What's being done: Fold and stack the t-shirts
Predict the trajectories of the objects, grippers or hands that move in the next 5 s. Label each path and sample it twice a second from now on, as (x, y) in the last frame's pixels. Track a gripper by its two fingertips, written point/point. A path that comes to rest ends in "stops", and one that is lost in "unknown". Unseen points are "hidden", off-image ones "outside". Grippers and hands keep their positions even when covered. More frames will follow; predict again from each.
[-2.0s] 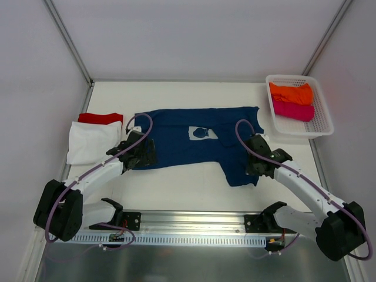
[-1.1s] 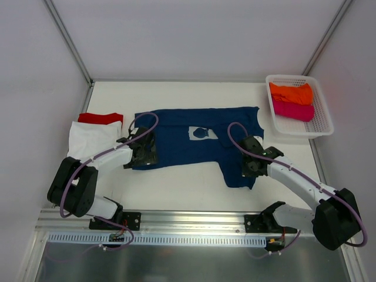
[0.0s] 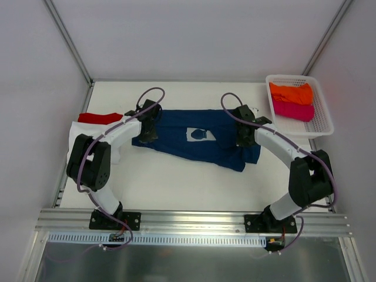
navy blue t-shirt: (200, 136) (195, 128) (193, 125) stops
robot's left gripper: (148, 141)/(149, 141) (139, 132)/(140, 131) (140, 119)/(142, 119) (138, 120)/(140, 119) (128, 119)/(146, 116) (138, 105)/(159, 101) (151, 129)/(158, 128) (151, 128)/(159, 127) (139, 125)/(148, 124) (135, 117)/(143, 116) (132, 105)/(140, 104)
robot's right gripper: (244, 145)/(244, 145) (244, 124)/(244, 124) (243, 115)/(243, 115) (241, 108)/(241, 108) (235, 109)/(247, 109) (236, 100)/(249, 100) (229, 131)/(229, 131) (227, 130)/(227, 130) (226, 133)/(226, 133) (227, 137)/(227, 137) (227, 138)/(227, 138)

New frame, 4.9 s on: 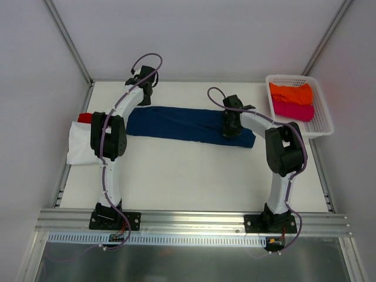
navy blue t-shirt: (192, 126) (192, 126) (192, 126) (192, 126) (193, 127) (191, 133) (190, 142) (193, 154) (201, 159) stops
robot's left gripper: (133, 105)/(141, 105) (139, 108)/(145, 108) (148, 118)/(152, 118) (143, 119)/(147, 118) (141, 123)/(145, 123) (146, 139)/(149, 138) (148, 167)/(151, 166) (157, 187)/(159, 187) (189, 198)/(191, 199) (205, 201)/(207, 201) (179, 178)/(201, 183)
robot's right gripper: (227, 137)/(227, 137) (228, 135)/(228, 135) (238, 124)/(238, 124) (234, 130)/(234, 130) (236, 132)/(236, 132) (233, 130)/(233, 130) (235, 125)/(235, 125) (231, 118)/(231, 118) (228, 114)/(228, 114) (229, 109)/(229, 109) (235, 105)/(238, 105)

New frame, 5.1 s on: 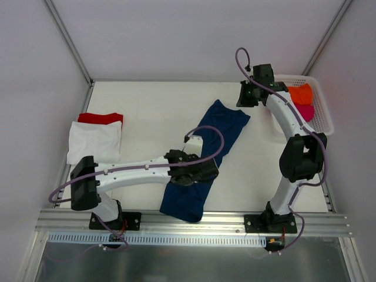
navy blue t-shirt: (204, 161) (204, 161) (204, 161) (204, 161) (203, 161) (200, 159) (199, 155) (199, 151) stops
robot's left gripper: (176, 170)/(199, 174) (184, 151)/(185, 151) (208, 137)/(209, 137) (206, 116)/(207, 116) (191, 124)/(192, 123) (182, 130)/(182, 130) (179, 133)/(180, 133) (178, 133)/(178, 133) (173, 107)/(187, 105) (153, 150)/(164, 149) (151, 151)/(162, 149)
robot's right gripper: (237, 106)/(238, 106) (231, 122)/(231, 122) (232, 119)/(232, 119) (234, 118)/(234, 118) (230, 126)/(230, 126) (225, 121)/(225, 121) (217, 110)/(217, 110) (211, 98)/(211, 98) (217, 89)/(217, 89) (212, 176)/(219, 175) (186, 174)/(195, 170)

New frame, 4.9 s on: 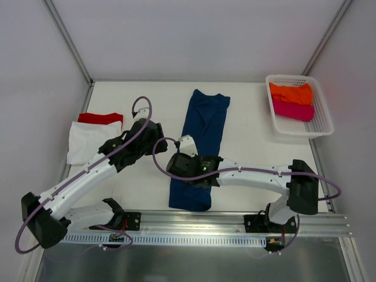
robot's left gripper: (154, 145)/(166, 144) (150, 159)/(161, 157) (150, 163)/(160, 162) (149, 165)/(159, 164) (150, 166)/(160, 165) (151, 166)/(162, 165) (152, 167)/(162, 166) (153, 168)/(161, 167) (171, 176)/(174, 176) (183, 182)/(187, 183) (185, 185)/(188, 186)
robot's right gripper: (187, 171)/(195, 168) (183, 188)/(191, 185) (182, 193)/(188, 190) (184, 193)/(184, 193) (187, 194)/(187, 194) (180, 204)/(181, 204) (179, 207)/(180, 206) (172, 200)/(175, 198) (195, 158)/(203, 156) (208, 121)/(215, 121) (198, 111)/(204, 111)

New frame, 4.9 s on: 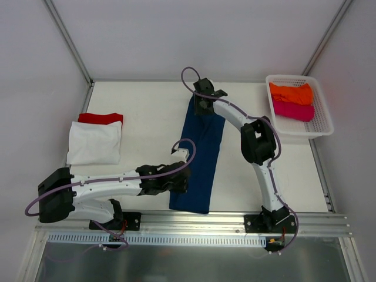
robot's left gripper: (184, 185)/(188, 185) (184, 185)/(188, 186) (184, 186)/(188, 187) (183, 187)/(187, 188) (183, 188)/(187, 188) (183, 188)/(187, 188) (182, 189)/(185, 190) (178, 191)/(181, 192) (175, 192)/(179, 193) stops
robot's right gripper: (199, 113)/(205, 113) (202, 102)/(208, 102) (206, 104)/(212, 105) (205, 100)/(207, 101) (204, 102)/(207, 102) (204, 106)/(204, 106) (194, 108)/(195, 108) (184, 109)/(192, 108) (184, 106)/(193, 105) (182, 104)/(192, 103) (198, 114)/(207, 113)

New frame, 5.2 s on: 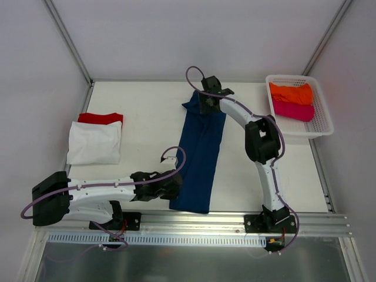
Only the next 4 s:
robot's right gripper: (204, 112)/(213, 110) (207, 110)/(217, 109) (204, 115)/(213, 114) (206, 115)/(209, 115) (205, 115)/(210, 114) (206, 114)/(211, 114) (208, 116)/(209, 116) (213, 119)/(213, 119) (215, 115)/(215, 115)

